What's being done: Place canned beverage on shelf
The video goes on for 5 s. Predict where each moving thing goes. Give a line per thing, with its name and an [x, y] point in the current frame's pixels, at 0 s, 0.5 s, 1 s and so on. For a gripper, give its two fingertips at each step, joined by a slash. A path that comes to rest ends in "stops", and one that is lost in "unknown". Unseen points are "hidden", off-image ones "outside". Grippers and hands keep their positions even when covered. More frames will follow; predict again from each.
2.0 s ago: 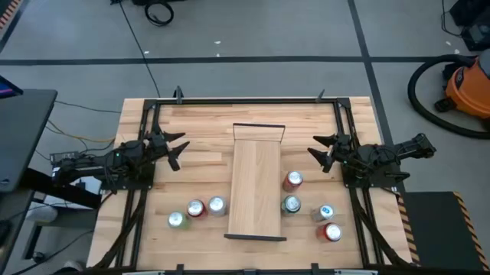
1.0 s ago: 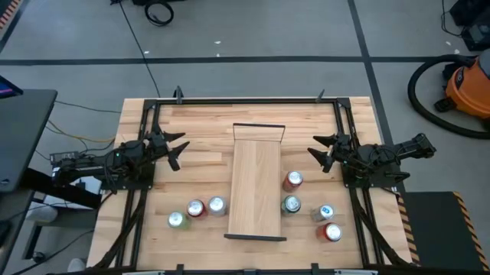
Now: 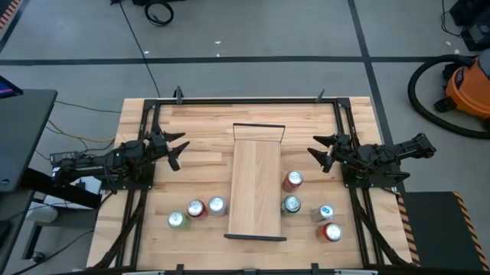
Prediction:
robot's left gripper: [185, 134]/[190, 142] [185, 134]/[190, 142] [185, 134]/[189, 141] [184, 131]/[187, 136] [189, 145]/[189, 153] [187, 141]/[186, 150] [195, 139]/[196, 148] [206, 150]/[206, 161] [211, 166]/[211, 177] [214, 163]/[214, 174] [214, 161]/[214, 172]
robot's right gripper: [307, 148]/[313, 137] [307, 148]/[313, 137] [307, 148]/[313, 137] [307, 148]/[313, 137] [315, 138]/[319, 126] [320, 136]/[321, 124] [314, 141]/[317, 128] [300, 147]/[306, 131] [287, 158]/[293, 141] [282, 171]/[286, 153] [291, 184]/[291, 163]

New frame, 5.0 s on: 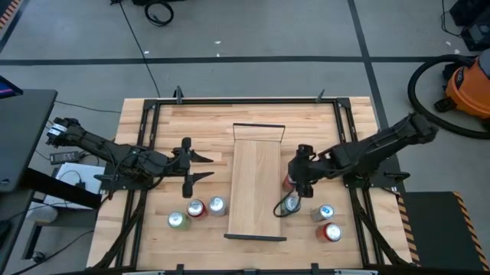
orange-red beverage can: [292, 182] [292, 182] [292, 180] [292, 172] [280, 164] [269, 157] [268, 154] stops
robot's right gripper: [291, 184]/[291, 163] [294, 186]/[294, 167] [293, 182]/[297, 166] [292, 173]/[295, 157] [276, 169]/[279, 152] [273, 162]/[275, 146] [268, 161]/[271, 142] [272, 163]/[275, 143] [273, 165]/[276, 145] [280, 162]/[282, 142] [277, 167]/[279, 148]

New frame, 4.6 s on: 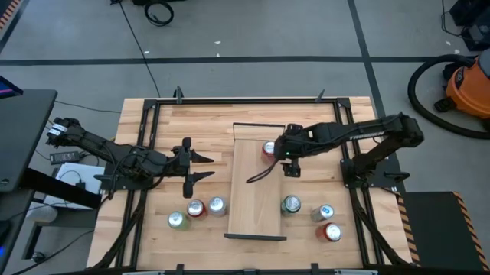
robot's right gripper: [281, 164]/[283, 144] [276, 169]/[278, 150] [272, 182]/[274, 163] [265, 180]/[266, 159] [257, 162]/[261, 141] [260, 165]/[264, 146] [260, 158]/[266, 139] [258, 149]/[267, 132] [266, 156]/[273, 136] [271, 176]/[277, 157] [265, 181]/[270, 162]

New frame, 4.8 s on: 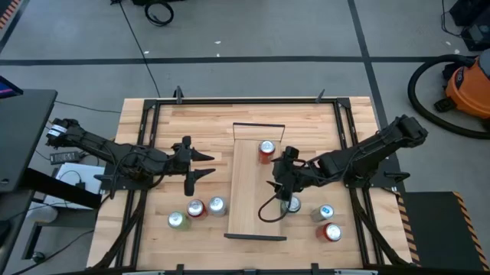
robot's left gripper: [215, 159]/[216, 170] [223, 160]/[225, 171] [226, 166]/[227, 176] [213, 184]/[213, 196] [211, 189]/[212, 202] [198, 200]/[202, 211] [194, 214]/[198, 224] [187, 208]/[193, 217] [189, 200]/[199, 215] [191, 195]/[203, 213] [187, 199]/[197, 216]
robot's right gripper: [267, 181]/[272, 162] [264, 177]/[269, 158] [264, 176]/[269, 157] [268, 177]/[273, 157] [264, 182]/[267, 162] [263, 179]/[266, 158] [260, 175]/[263, 155] [260, 183]/[258, 162] [259, 182]/[258, 161] [261, 185]/[259, 164] [261, 186]/[260, 165]

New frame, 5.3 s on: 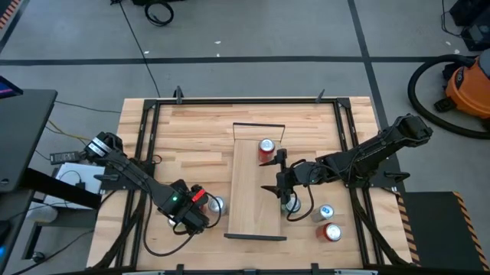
red cola can: [198, 209] hidden hidden [232, 157] [242, 154] [242, 153] stops
robot's left gripper: [190, 199]/[197, 214] [189, 186]/[194, 201] [205, 159]/[204, 175] [230, 146]/[226, 162] [239, 143]/[234, 158] [239, 142]/[234, 157] [238, 142]/[233, 157] [238, 140]/[235, 155] [239, 140]/[235, 156] [240, 138]/[235, 157] [238, 133]/[234, 152]
robot's right gripper: [261, 186]/[260, 165] [263, 188]/[261, 167] [270, 192]/[268, 172] [274, 190]/[275, 169] stops

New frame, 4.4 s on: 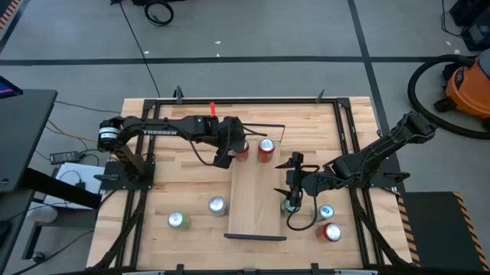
robot's left gripper: [239, 138]/[235, 157] [238, 133]/[233, 152] [237, 127]/[233, 146] [230, 127]/[227, 146] [232, 135]/[235, 155] [231, 141]/[240, 157] [231, 136]/[239, 153] [227, 127]/[235, 145] [228, 141]/[232, 160] [234, 151]/[235, 172] [227, 157]/[229, 178]
robot's right gripper: [274, 188]/[276, 168] [274, 188]/[276, 168] [274, 189]/[275, 168] [273, 189]/[275, 168] [273, 190]/[274, 169] [273, 193]/[274, 171] [273, 193]/[274, 171] [273, 193]/[273, 171] [276, 191]/[277, 169] [269, 181]/[274, 162] [263, 174]/[269, 157]

